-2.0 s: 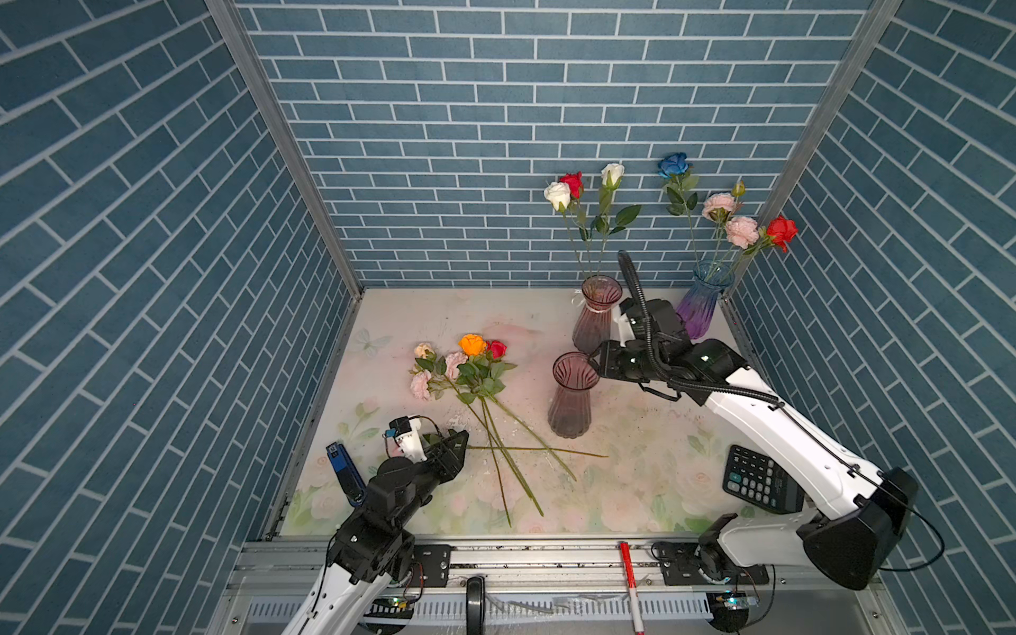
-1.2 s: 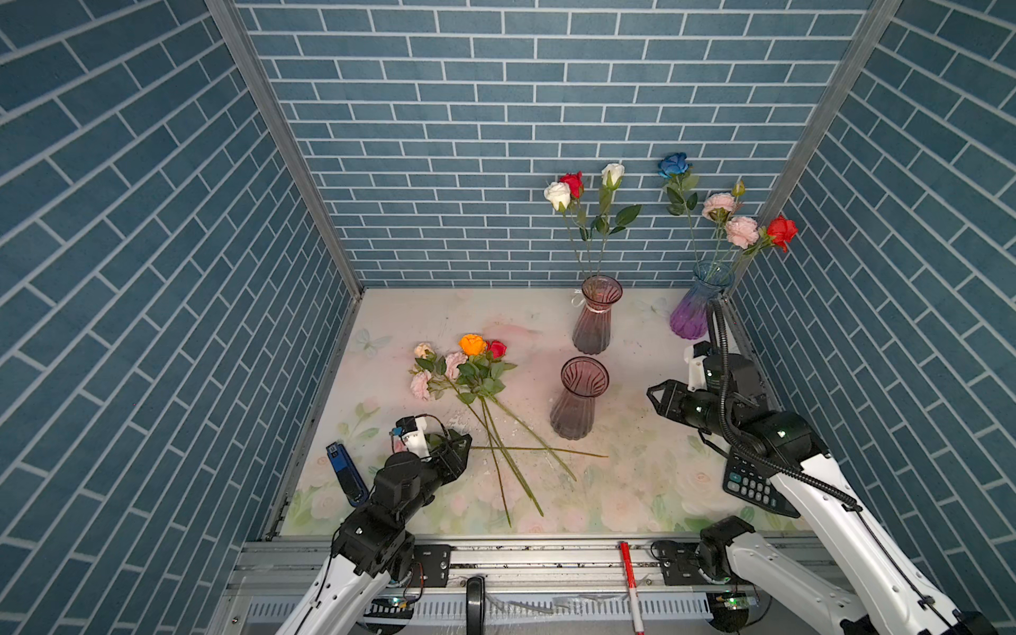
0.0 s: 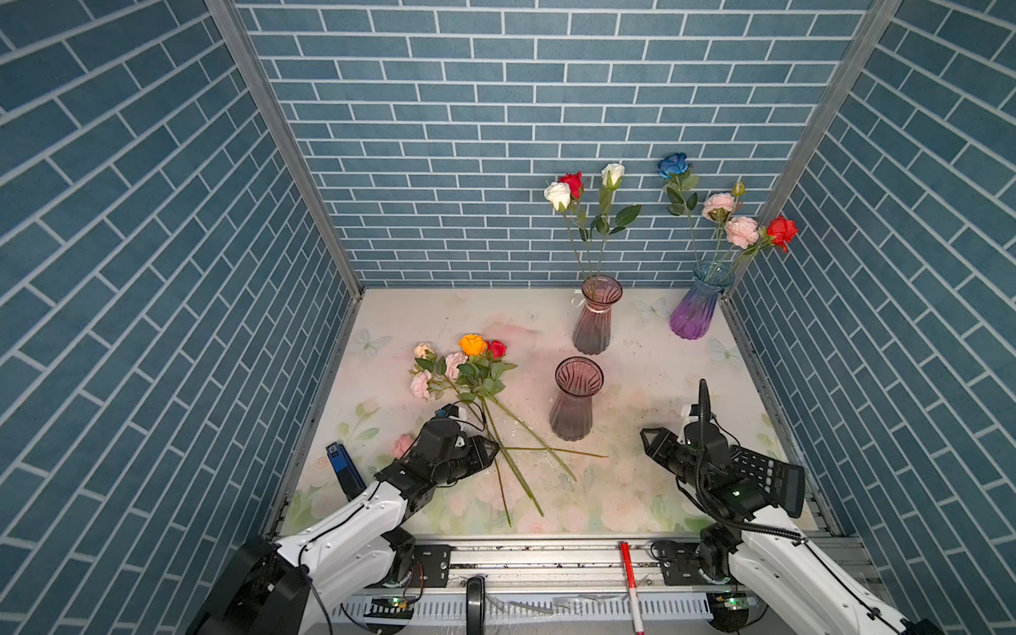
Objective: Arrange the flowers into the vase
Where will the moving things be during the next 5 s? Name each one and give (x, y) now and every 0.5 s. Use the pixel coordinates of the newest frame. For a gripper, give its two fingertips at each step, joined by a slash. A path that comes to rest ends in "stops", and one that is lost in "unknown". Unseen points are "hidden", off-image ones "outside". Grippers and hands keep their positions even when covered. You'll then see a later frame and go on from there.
cream rose: (473, 419) (473, 419) (473, 419) (473, 419) (468, 403) (463, 386) (473, 302) (527, 232) (580, 277) (577, 331) (565, 332)
pink double-bloom peony stem: (484, 405) (484, 405) (484, 405) (484, 405) (494, 403) (504, 402) stops
robot's left gripper: (487, 452)/(499, 447) (496, 453)/(504, 449) (490, 451)/(501, 446) (488, 441)/(496, 437) (496, 436)/(497, 435) (489, 422)/(490, 421) (480, 345)/(481, 345) (561, 302)/(563, 302) (597, 340)/(599, 341) (563, 356)/(587, 368) (487, 418)/(509, 422)

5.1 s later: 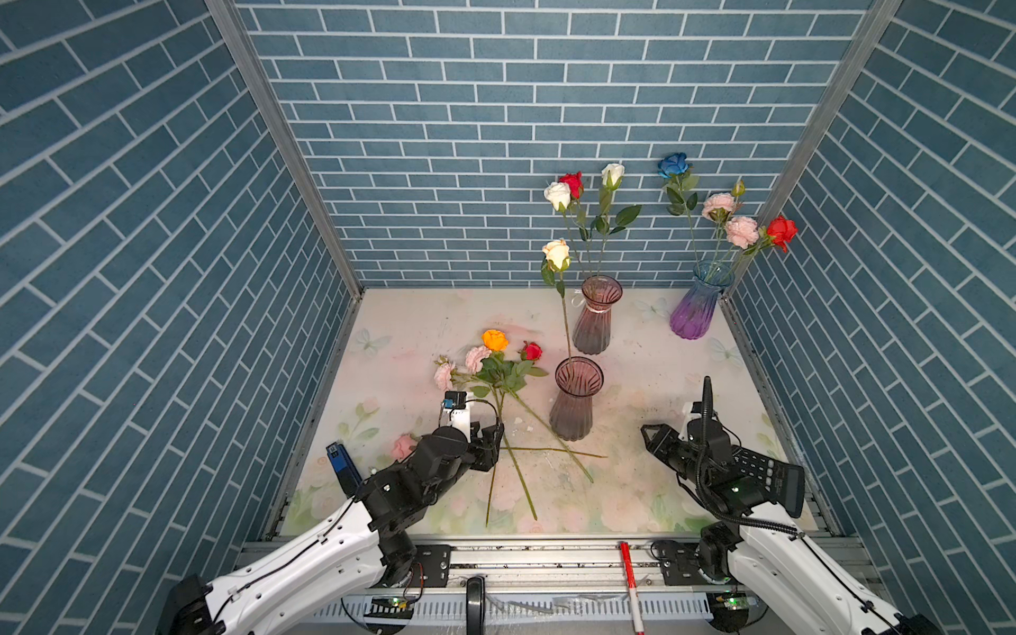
pink double-bloom peony stem: (506, 402) (506, 402) (506, 402) (517, 388) (492, 356) (529, 353) (569, 353) (570, 350) (565, 348) (577, 354) (584, 347)
robot's left gripper: (481, 424)/(503, 427) (498, 436)/(512, 434) (527, 426)/(538, 420) (537, 412)/(537, 411) (522, 379)/(523, 379) (543, 397)/(544, 398) (589, 427)/(590, 429) (589, 428)/(590, 430) (584, 423)/(585, 424) (592, 428)/(593, 430) (565, 414)/(585, 437)
robot's right gripper: (643, 428)/(653, 436) (643, 428)/(653, 436) (643, 427)/(653, 436) (643, 427)/(652, 435) (643, 424)/(653, 432) (624, 375)/(626, 376) (586, 425)/(582, 415) (575, 426)/(575, 420) (598, 412)/(600, 402) (579, 404)/(581, 397) (599, 381)/(599, 380)

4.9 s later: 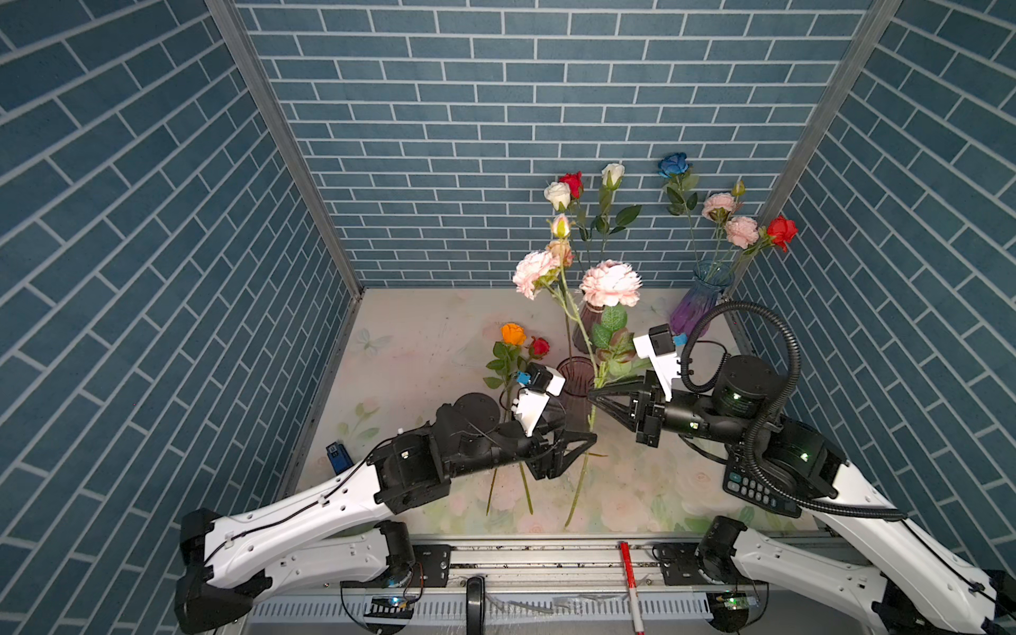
pink double-bloom peony stem: (583, 351) (593, 326) (604, 301) (608, 287) (593, 315) (590, 327) stops
robot's left gripper: (575, 415)/(595, 438) (470, 434)/(495, 445) (442, 441)/(469, 447) (440, 442)/(468, 449) (440, 442)/(467, 449) (447, 443)/(476, 449) (463, 435)/(487, 434) (504, 429)/(523, 425) (505, 415)/(516, 412) (504, 419)/(505, 418) (505, 420)/(505, 419)
robot's right gripper: (589, 393)/(590, 392) (653, 276)/(655, 276) (612, 283)/(614, 283) (595, 318)/(597, 318) (578, 350)/(591, 348) (615, 364)/(630, 362) (642, 422)/(657, 423) (639, 433)/(653, 435) stops

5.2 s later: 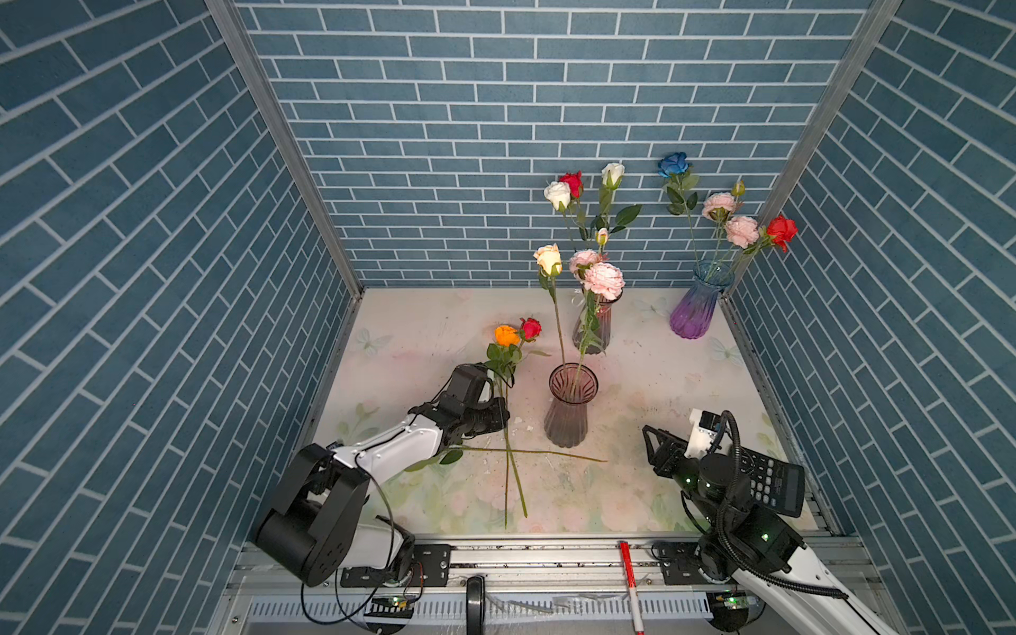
red rose: (513, 408) (497, 389) (511, 387) (535, 387) (543, 386) (686, 294) (625, 314) (640, 317) (656, 310) (653, 315) (631, 330)
robot's left gripper: (508, 415)/(509, 415) (490, 400)/(491, 400) (515, 417)/(516, 418) (532, 420)/(532, 420) (525, 411)/(536, 426) (486, 439)/(504, 442) stops
robot's right gripper: (645, 429)/(657, 432) (601, 420)/(607, 419) (534, 399)/(536, 390) (525, 401)/(528, 392) (529, 389)/(530, 388) (661, 297)/(662, 296) (631, 298)/(633, 298) (631, 312)/(632, 312) (645, 310)/(646, 311) (655, 302)/(656, 302) (630, 327)/(631, 327)

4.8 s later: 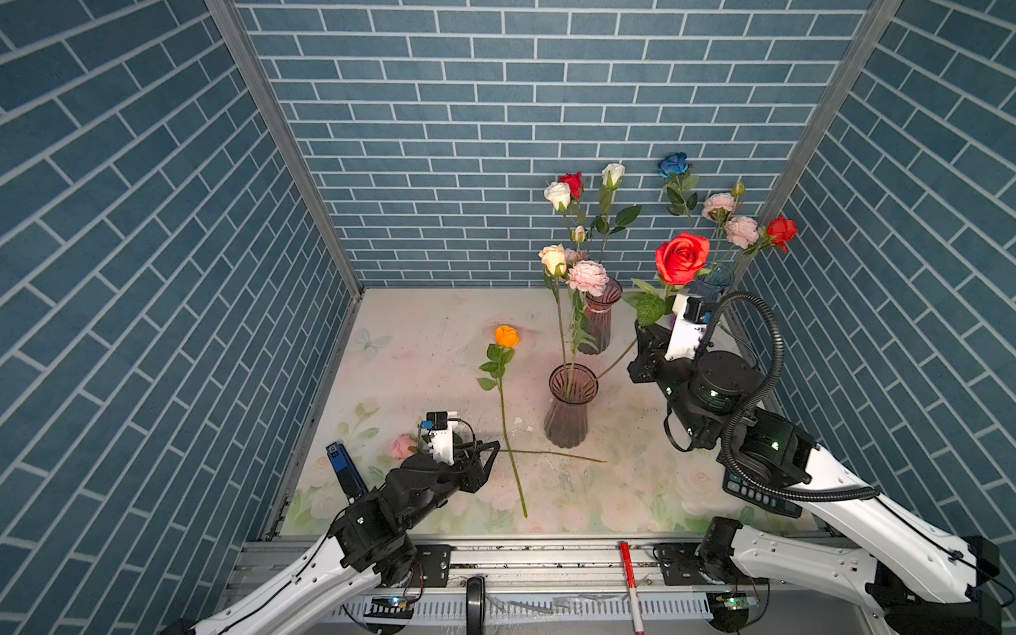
red rose: (640, 325) (617, 337) (605, 341) (634, 368) stops
pink rose: (489, 451) (489, 451) (489, 451) (489, 451) (489, 451) (489, 451) (489, 451) (488, 453) (483, 441) (455, 392) (479, 322)
robot's left gripper: (484, 444)/(499, 445) (484, 444)/(499, 445) (483, 444)/(498, 445) (483, 444)/(498, 445) (476, 449)/(491, 445) (486, 447)/(497, 439) (465, 456)/(472, 443) (466, 456)/(473, 442) (469, 433)/(470, 431) (442, 382)/(443, 380) (463, 262)/(465, 261)
robot's right gripper: (639, 320)/(641, 320) (614, 329)/(621, 330) (630, 345)/(654, 348) (659, 393)/(679, 396) (653, 429)/(672, 431) (660, 438)/(677, 441) (665, 440)/(680, 443) (665, 440)/(681, 443) (666, 440)/(681, 443) (657, 430)/(672, 430) (635, 443)/(649, 443)

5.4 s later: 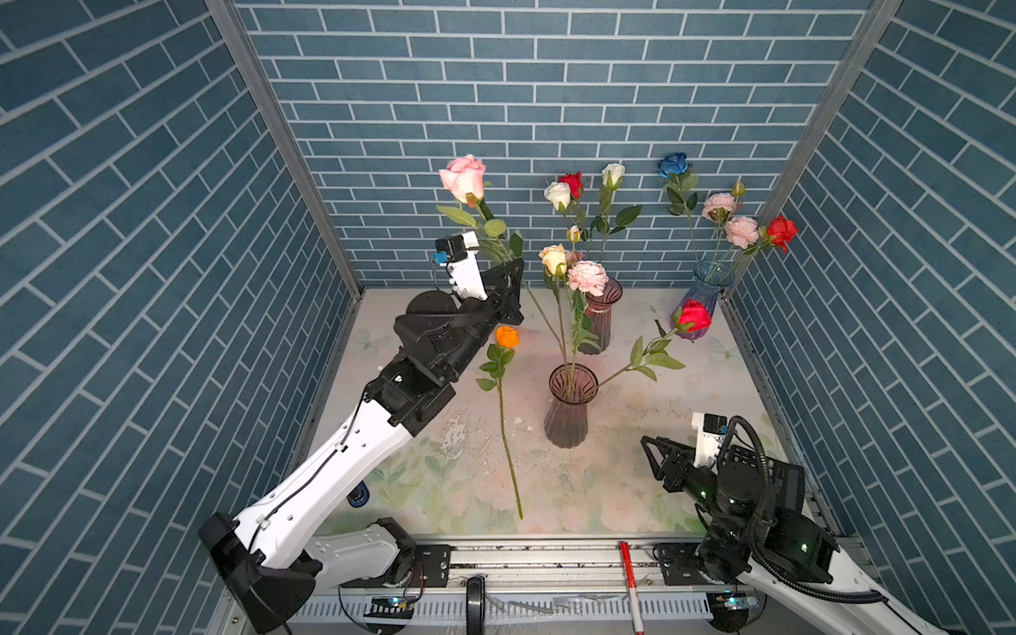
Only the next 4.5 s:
pink rose: (510, 262) (533, 273) (544, 313) (537, 339) (532, 353) stops
orange rose: (503, 414) (503, 414) (503, 414) (503, 414) (503, 414) (503, 414) (503, 414) (500, 413) (476, 395) (430, 348)
robot's left gripper: (519, 260)/(521, 260) (546, 267)/(548, 268) (559, 298)/(561, 299) (512, 346)/(550, 357) (473, 408)/(507, 418) (472, 423)/(495, 421) (491, 405)/(508, 404) (500, 396)/(500, 396) (467, 384)/(468, 384) (431, 351)/(432, 351)
robot's right gripper: (642, 439)/(655, 440) (634, 439)/(649, 440) (642, 444)/(658, 443) (646, 445)/(662, 444) (637, 450)/(653, 450) (633, 463)/(649, 465) (634, 461)/(649, 463) (638, 466)/(653, 469) (647, 459)/(662, 461) (582, 437)/(593, 429)

